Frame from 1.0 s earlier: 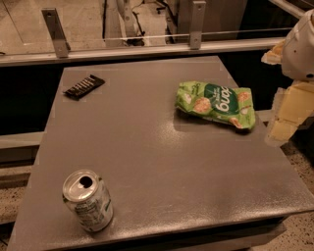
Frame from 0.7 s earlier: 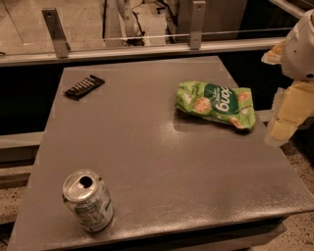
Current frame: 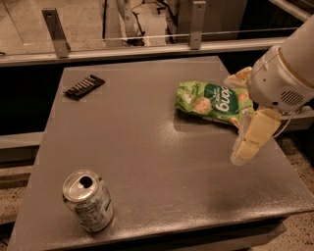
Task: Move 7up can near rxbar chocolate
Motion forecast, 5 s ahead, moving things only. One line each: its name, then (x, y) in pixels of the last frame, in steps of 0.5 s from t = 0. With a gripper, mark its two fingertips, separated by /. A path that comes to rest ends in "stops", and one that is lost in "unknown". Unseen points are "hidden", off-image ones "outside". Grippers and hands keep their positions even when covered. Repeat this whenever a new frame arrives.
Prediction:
silver 7up can: (88, 201) (88, 201) (88, 201) (88, 201) (88, 201) (88, 201) (84, 199) (83, 194) (94, 186) (123, 152) (137, 134)
robot gripper: (225, 81)/(236, 162) (196, 94)/(208, 174) (166, 107)/(184, 188) (141, 118)/(159, 203) (114, 129)/(127, 220) (91, 134)/(96, 235) (70, 151)/(68, 231) (59, 165)/(54, 218) (70, 161)/(66, 202) (102, 128)/(98, 165) (117, 111)/(113, 145)

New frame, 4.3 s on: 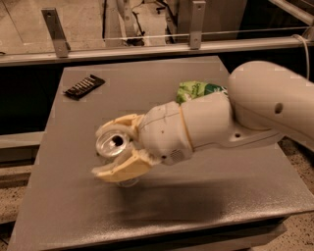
silver 7up can: (118, 158) (132, 140) (146, 122) (155, 103) (149, 87) (138, 80) (124, 73) (112, 69) (108, 72) (104, 74) (102, 75)
robot gripper: (97, 134)/(93, 172) (112, 116)/(108, 152) (127, 99)/(123, 132) (138, 81)/(133, 111) (135, 66)/(130, 92) (126, 60)/(121, 81) (113, 53)/(107, 72) (102, 50)/(95, 67) (98, 52)/(91, 68) (94, 55)/(87, 70) (98, 53)/(88, 74)

